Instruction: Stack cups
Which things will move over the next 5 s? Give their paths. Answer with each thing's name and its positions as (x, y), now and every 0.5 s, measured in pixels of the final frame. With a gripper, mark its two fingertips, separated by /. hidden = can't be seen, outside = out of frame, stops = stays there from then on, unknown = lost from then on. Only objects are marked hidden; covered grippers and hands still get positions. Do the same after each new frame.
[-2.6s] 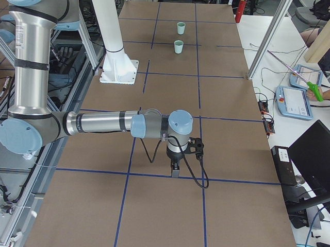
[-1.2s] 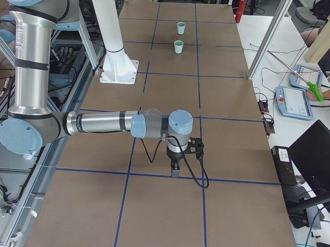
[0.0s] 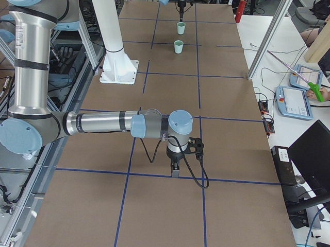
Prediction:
mint green cup: (181, 28) (181, 28) (181, 28) (182, 28) (181, 29) (180, 32) (179, 34) (178, 38) (178, 41) (178, 45) (178, 45)
right gripper: (181, 22)/(181, 20) (181, 24)/(181, 21) (181, 25)/(181, 23) (181, 25)/(181, 23) (181, 26)/(180, 24) (179, 28)/(178, 27) (177, 30)/(176, 29) (177, 32)/(176, 31) (178, 34)/(175, 32) (178, 34)/(175, 32) (179, 22)/(177, 20)

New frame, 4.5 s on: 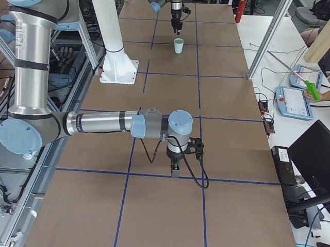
right gripper: (178, 35)/(175, 33) (179, 23)/(176, 21) (179, 11)/(178, 8) outside outside outside outside outside outside outside outside

